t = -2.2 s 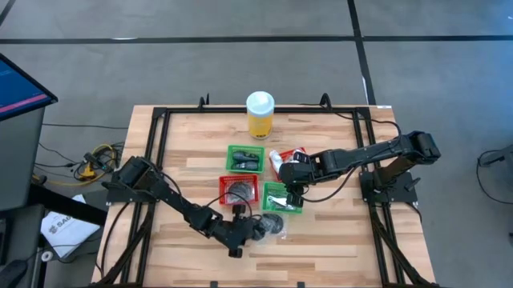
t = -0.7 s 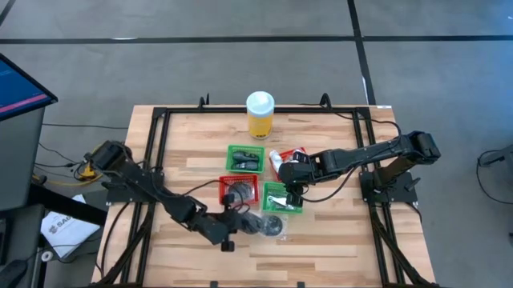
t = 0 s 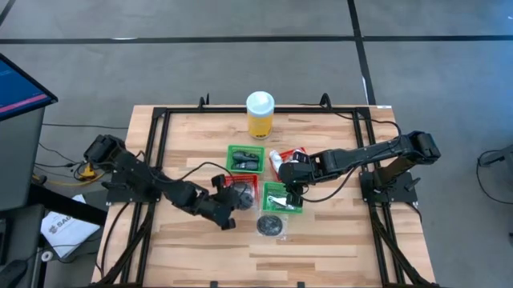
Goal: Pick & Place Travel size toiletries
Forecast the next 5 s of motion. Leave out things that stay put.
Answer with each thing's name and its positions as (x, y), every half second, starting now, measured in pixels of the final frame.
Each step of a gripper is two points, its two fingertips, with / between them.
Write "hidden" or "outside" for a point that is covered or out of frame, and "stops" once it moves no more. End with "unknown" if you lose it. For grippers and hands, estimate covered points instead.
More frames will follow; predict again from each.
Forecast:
bagged dark round toiletry: (243, 199) (241, 192) stops
robot's left gripper: (240, 200)/(240, 200) (239, 191)/(239, 191) (234, 188)/(234, 189) (235, 187)/(237, 192) (250, 207)/(250, 213) (253, 219)/(253, 225) (254, 220)/(254, 226) stops
robot's right gripper: (285, 186)/(286, 179) (285, 186)/(286, 179) (284, 186)/(285, 179) (284, 186)/(285, 179) (283, 186)/(284, 179) (283, 189)/(284, 181) (289, 225)/(288, 217) (285, 252)/(284, 245) (283, 246)/(282, 241) (281, 240)/(281, 233) (284, 238)/(284, 228)

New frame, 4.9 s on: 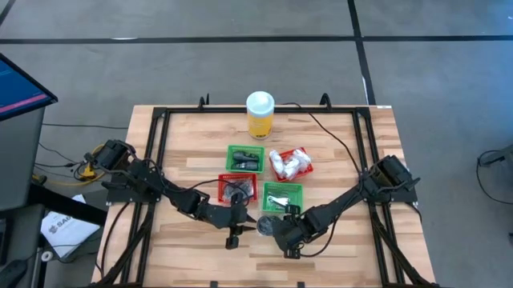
robot's left gripper: (256, 223)/(255, 229) (256, 223)/(255, 229) (256, 223)/(255, 229) (256, 223)/(255, 229) (257, 223)/(256, 229) (265, 222)/(264, 228) (267, 217)/(266, 222) (266, 217)/(263, 225) (265, 220)/(261, 228) (262, 226)/(257, 233) (260, 228)/(260, 229)
robot's right gripper: (283, 239)/(283, 229) (285, 235)/(285, 228) (287, 231)/(287, 231) (283, 232)/(283, 232) (282, 227)/(282, 227) (284, 230)/(284, 230) (287, 233)/(287, 233) (285, 230)/(285, 230) (281, 221)/(281, 221) stops

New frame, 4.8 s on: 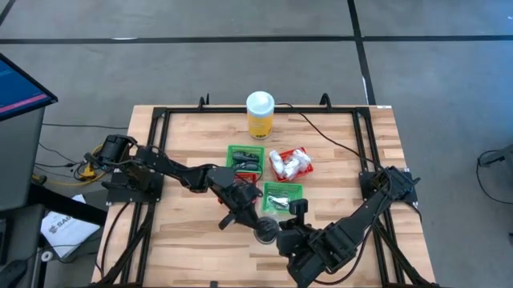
bagged black round toiletry: (266, 230) (267, 230) (265, 211) (237, 176) (236, 173) (236, 172) (237, 174) (237, 187) stops
robot's left gripper: (261, 228)/(259, 230) (261, 228)/(261, 228) (261, 213)/(261, 213) (233, 179)/(233, 180) (228, 178)/(228, 178) (228, 178)/(228, 179) (227, 179)/(227, 179) (228, 178)/(229, 182) (228, 178)/(230, 187) (230, 173)/(232, 183) (229, 173)/(230, 183)
robot's right gripper: (279, 221)/(279, 221) (285, 221)/(285, 219) (293, 224)/(294, 217) (293, 224)/(295, 219) (290, 214)/(292, 209) (301, 190)/(304, 185) (312, 183)/(316, 179) (312, 183)/(316, 179) (312, 182)/(316, 178) (314, 177)/(317, 174) (322, 163)/(322, 162)

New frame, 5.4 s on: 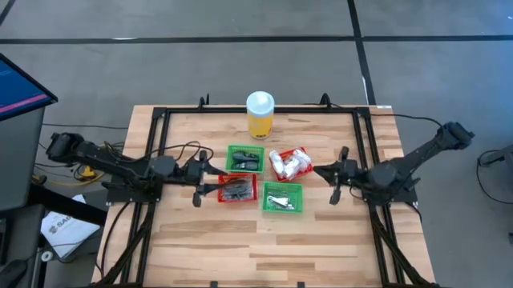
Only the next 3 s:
robot's left gripper: (228, 175)/(227, 185) (226, 173)/(225, 183) (221, 171)/(221, 181) (210, 169)/(209, 178) (202, 165)/(201, 175) stops
robot's right gripper: (313, 168)/(313, 168) (308, 161)/(308, 160) (308, 153)/(308, 153) (309, 151)/(309, 151) (312, 159)/(312, 159) stops

